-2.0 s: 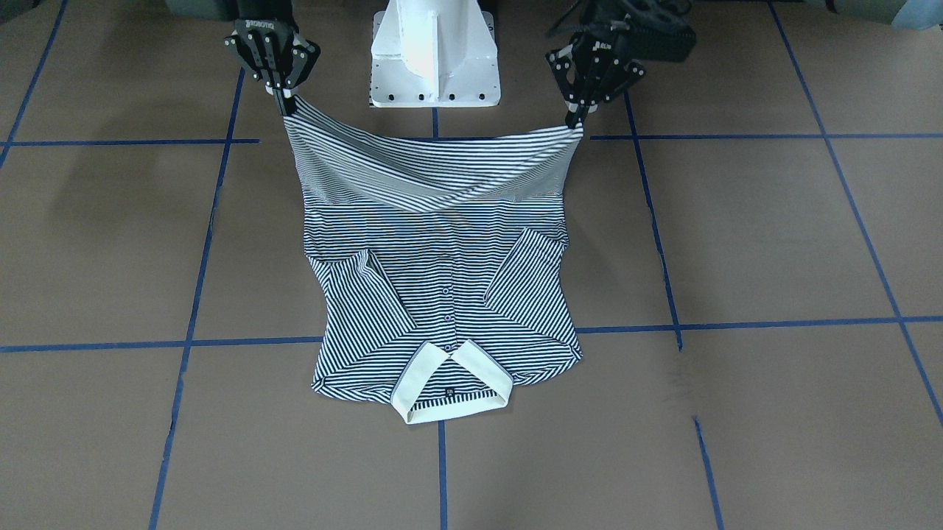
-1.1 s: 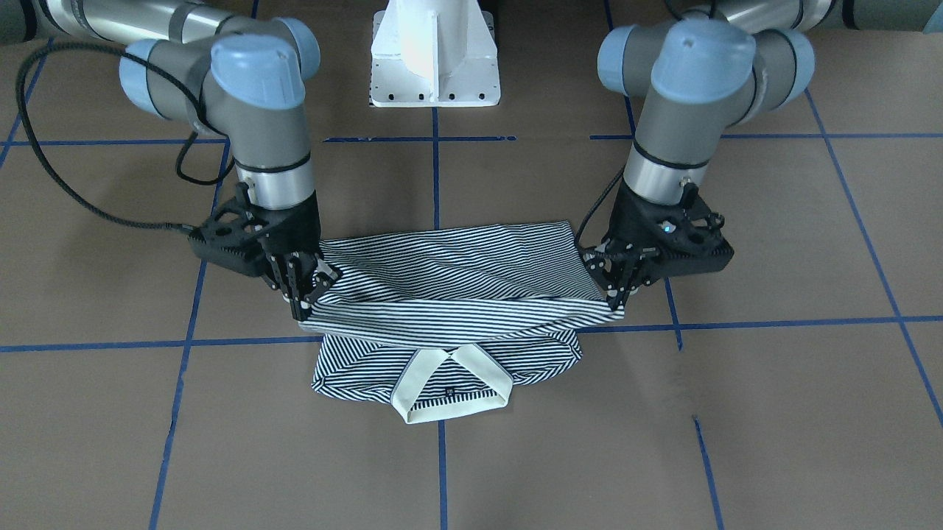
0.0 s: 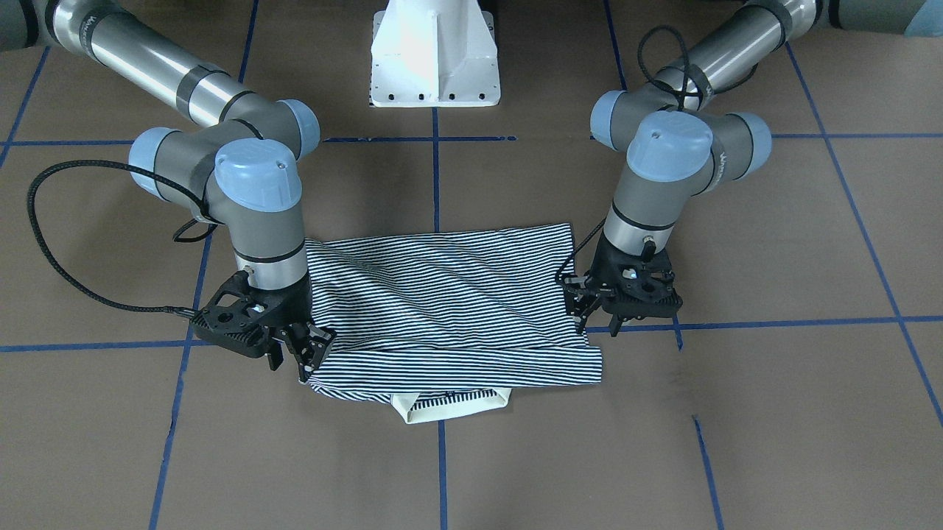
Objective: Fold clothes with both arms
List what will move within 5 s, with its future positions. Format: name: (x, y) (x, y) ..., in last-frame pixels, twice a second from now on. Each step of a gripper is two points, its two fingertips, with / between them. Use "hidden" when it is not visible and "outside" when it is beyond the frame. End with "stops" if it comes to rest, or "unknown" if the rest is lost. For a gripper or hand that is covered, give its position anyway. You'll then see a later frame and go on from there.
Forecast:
striped polo shirt: (448, 315) (448, 315) (448, 315) (448, 315) (448, 315) (448, 315) (448, 315) (488, 335) (545, 363) (559, 374) (571, 385)
robot's left gripper: (608, 334)/(582, 332) (630, 282)/(576, 270) (605, 254)/(560, 244) (570, 238)/(544, 236) (574, 236)/(549, 234) (569, 231)/(546, 230) (554, 230)/(553, 230) (603, 263)/(601, 263) (694, 389)/(692, 389) (735, 474)/(722, 474) (805, 486)/(744, 476)
robot's right gripper: (307, 382)/(281, 372) (279, 368)/(217, 361) (256, 367)/(190, 363) (250, 368)/(184, 366) (250, 368)/(183, 365) (246, 368)/(180, 365) (244, 368)/(178, 364) (244, 368)/(178, 364) (244, 369)/(178, 365) (249, 370)/(184, 364) (331, 381)/(274, 371)

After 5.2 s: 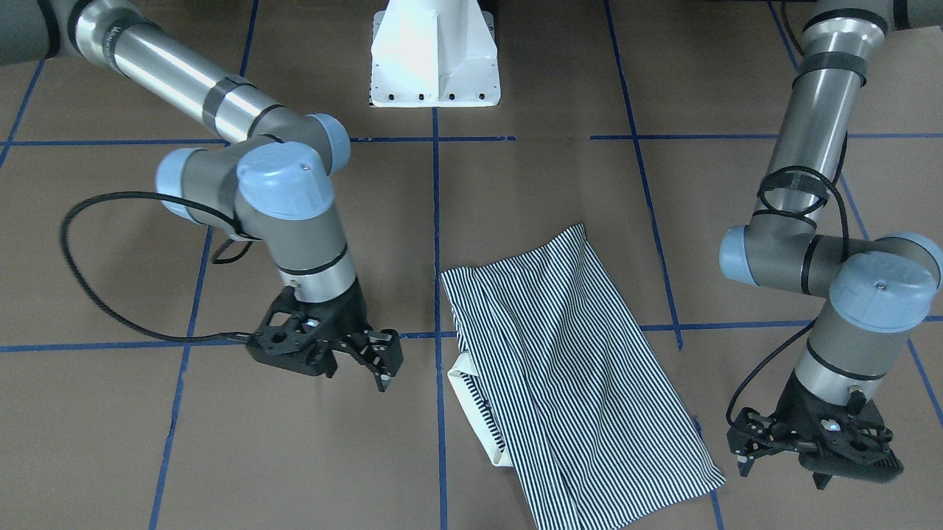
striped polo shirt: (575, 389) (575, 389) (575, 389) (575, 389) (575, 389) (575, 389) (553, 379) (471, 341) (435, 324) stops
robot's left gripper: (815, 485)/(744, 472) (816, 483)/(745, 469) (817, 476)/(746, 462) (818, 475)/(747, 461) (817, 476)/(747, 461) (817, 476)/(746, 461) (815, 476)/(743, 461) (813, 473)/(741, 457) (813, 472)/(740, 456) (812, 472)/(741, 456) (802, 456)/(733, 438)
robot's right gripper: (378, 389)/(326, 377) (474, 382)/(434, 369) (477, 378)/(441, 366) (471, 378)/(442, 368) (477, 380)/(453, 371) (468, 379)/(465, 378) (431, 353)/(429, 352) (348, 284)/(345, 284) (351, 261)/(318, 255) (362, 214)/(308, 211) (397, 196)/(341, 197)

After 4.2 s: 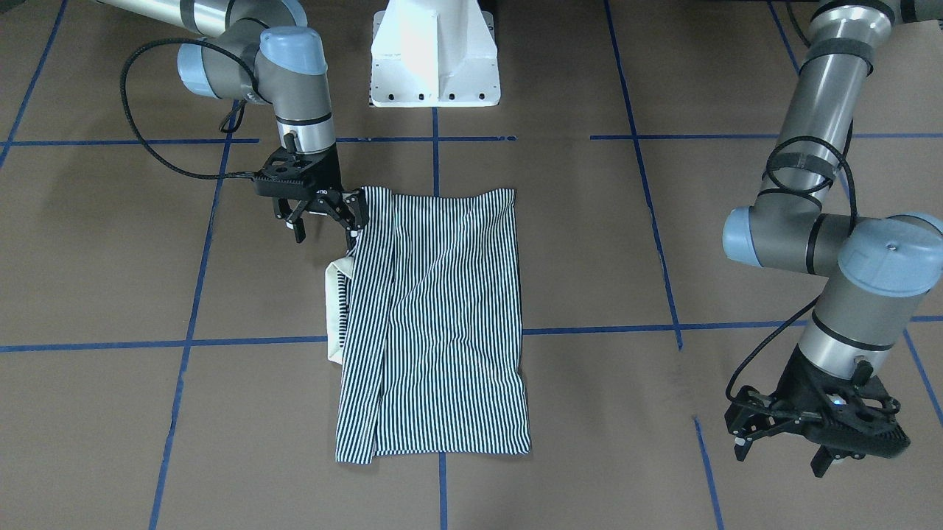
robot's left gripper: (813, 472)/(740, 456) (813, 471)/(741, 455) (797, 448)/(729, 430) (776, 413)/(713, 389) (778, 406)/(716, 382) stops
robot's right gripper: (350, 253)/(308, 248) (380, 201)/(325, 200) (399, 197)/(342, 199) (403, 201)/(346, 209) (402, 196)/(357, 210) (397, 195)/(362, 209) (395, 192)/(367, 205) (388, 196)/(371, 205) stops

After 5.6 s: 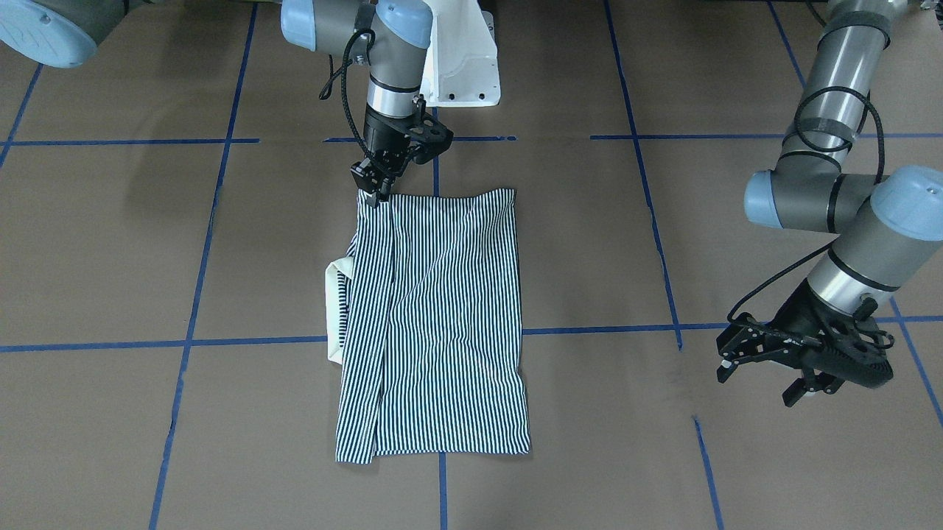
robot's right gripper: (383, 203)/(373, 210) (380, 205)/(379, 205) (365, 200)/(365, 200) (324, 193)/(323, 193) (342, 178)/(319, 183) (362, 194)/(315, 204) (376, 244)/(333, 257) (364, 247)/(326, 263) (353, 248)/(316, 264) (335, 257)/(299, 272) (298, 264)/(260, 280)

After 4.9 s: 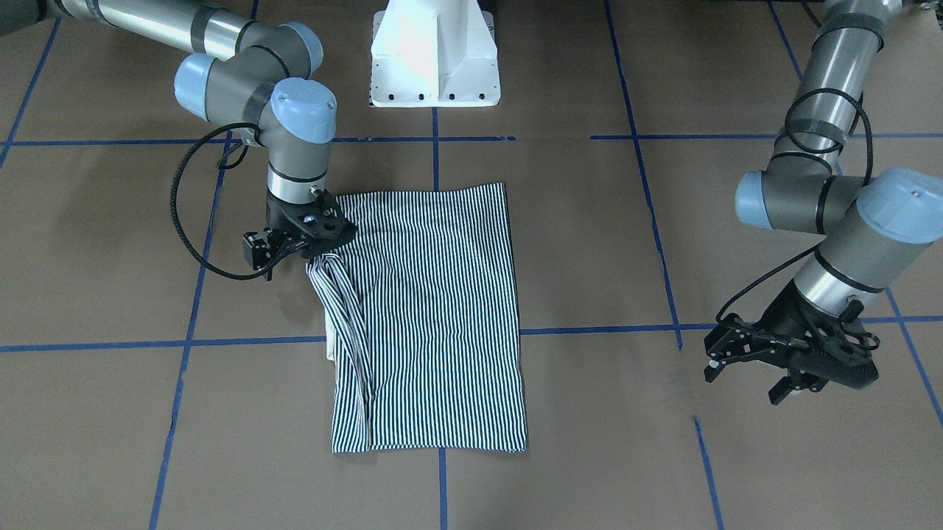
striped polo shirt: (423, 319) (423, 319) (423, 319) (423, 319) (423, 319) (423, 319) (411, 318) (397, 317) stops
robot's left gripper: (768, 400)/(708, 378) (766, 399)/(706, 377) (762, 397)/(702, 376) (757, 395)/(699, 374) (757, 395)/(698, 374) (757, 395)/(698, 374) (754, 394)/(696, 373) (752, 393)/(693, 371) (748, 394)/(688, 370) stops
robot's right gripper: (308, 266)/(270, 282) (295, 257)/(255, 273) (355, 277)/(315, 292) (358, 283)/(319, 298) (352, 283)/(313, 297) (332, 292)/(293, 306) (279, 297)/(235, 312) (271, 288)/(221, 302) (307, 302)/(247, 316) (320, 352)/(268, 369) (322, 353)/(292, 366)

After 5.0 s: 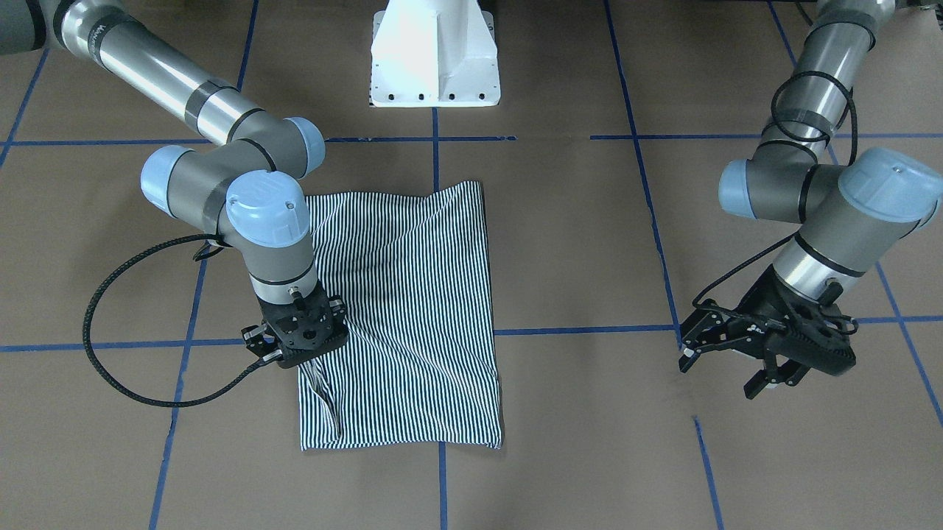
robot's left gripper: (744, 394)/(683, 369) (743, 394)/(683, 369) (743, 394)/(683, 369) (743, 394)/(682, 369) (741, 393)/(680, 368) (739, 392)/(679, 368) (698, 367)/(641, 344) (594, 284)/(546, 265) (518, 228)/(479, 220) (491, 210)/(469, 209) (489, 206)/(467, 204)
robot's right gripper: (322, 353)/(292, 366) (325, 350)/(304, 359) (310, 355)/(309, 355) (286, 361)/(285, 361) (262, 365)/(260, 366) (278, 362)/(239, 377) (287, 330)/(224, 347) (271, 236)/(217, 238) (269, 212)/(231, 212) stops

